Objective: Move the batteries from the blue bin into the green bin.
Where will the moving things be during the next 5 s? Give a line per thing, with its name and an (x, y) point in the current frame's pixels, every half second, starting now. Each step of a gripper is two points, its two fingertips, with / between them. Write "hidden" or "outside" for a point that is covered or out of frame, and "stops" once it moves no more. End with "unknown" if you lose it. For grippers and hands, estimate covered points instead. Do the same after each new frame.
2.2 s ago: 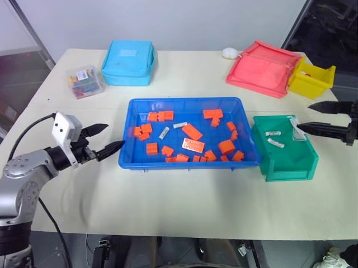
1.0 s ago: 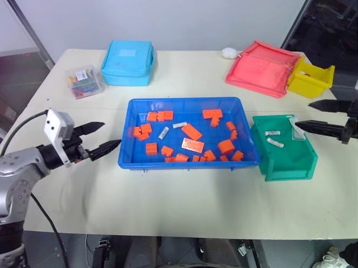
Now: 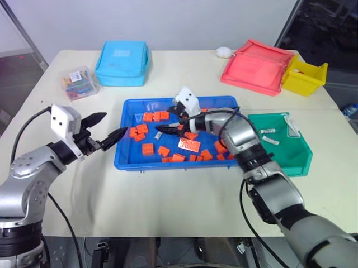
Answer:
silver battery: (160, 133) (160, 133) (160, 133) (163, 130) (202, 115) (266, 114) (279, 138) (271, 147) hidden (272, 147) (272, 147)
left gripper: (107, 113)/(128, 127) (106, 116)/(127, 130) (105, 117)/(127, 130) (105, 118)/(127, 131) (121, 117)/(139, 134) (147, 116)/(155, 139) (148, 117)/(155, 140) (137, 116)/(148, 138) (129, 113)/(144, 134) stops
right gripper: (167, 109)/(155, 128) (163, 119)/(151, 135) (163, 125)/(152, 139) (165, 124)/(156, 136) (203, 111)/(193, 122) (268, 107)/(254, 120) (281, 105)/(262, 121) (238, 92)/(220, 109) (189, 111)/(175, 125) (180, 119)/(168, 133) (180, 116)/(169, 128)

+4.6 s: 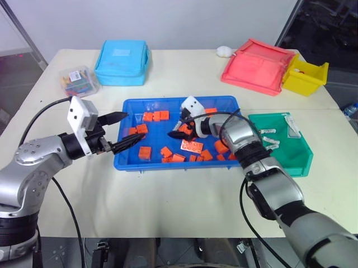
silver battery: (177, 126) (178, 119) (221, 108) (288, 110) (274, 146) hidden hidden hidden hidden hidden hidden
upturned orange brick: (192, 146) (192, 146) (193, 146) (194, 146) (195, 146) (194, 146) (193, 146) (193, 146) (194, 146) (193, 144) (196, 131)
left gripper: (129, 114)/(145, 134) (129, 114)/(146, 133) (139, 115)/(152, 136) (154, 115)/(163, 140) (154, 115)/(162, 138) (150, 118)/(160, 141) (146, 121)/(157, 144) (143, 125)/(154, 148) (141, 128)/(152, 153) (141, 125)/(153, 150) (142, 123)/(154, 149)
right gripper: (180, 120)/(167, 134) (180, 114)/(169, 126) (221, 103)/(209, 115) (287, 104)/(273, 116) (298, 119)/(276, 135) (255, 126)/(239, 144) (212, 133)/(202, 153) (194, 134)/(186, 155) (192, 134)/(185, 154) (193, 136)/(187, 150) (197, 127)/(191, 136)

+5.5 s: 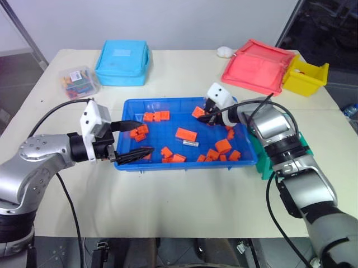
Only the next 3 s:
silver battery: (191, 143) (191, 143) (191, 143) (190, 143) (205, 124) (246, 105) (266, 138)
upturned orange brick: (202, 114) (205, 119) stops
long orange brick: (186, 135) (187, 135) (186, 135) (187, 128) (189, 124) stops
left gripper: (143, 123)/(154, 149) (142, 126)/(154, 150) (143, 126)/(154, 150) (142, 125)/(154, 149) (145, 120)/(157, 145) (153, 112)/(164, 137) (160, 111)/(169, 137)
right gripper: (203, 109)/(197, 119) (200, 111)/(191, 128) (199, 129)/(190, 147) (197, 137)/(190, 148) (210, 122)/(206, 128) (254, 100)/(247, 107) (284, 108)/(267, 121)

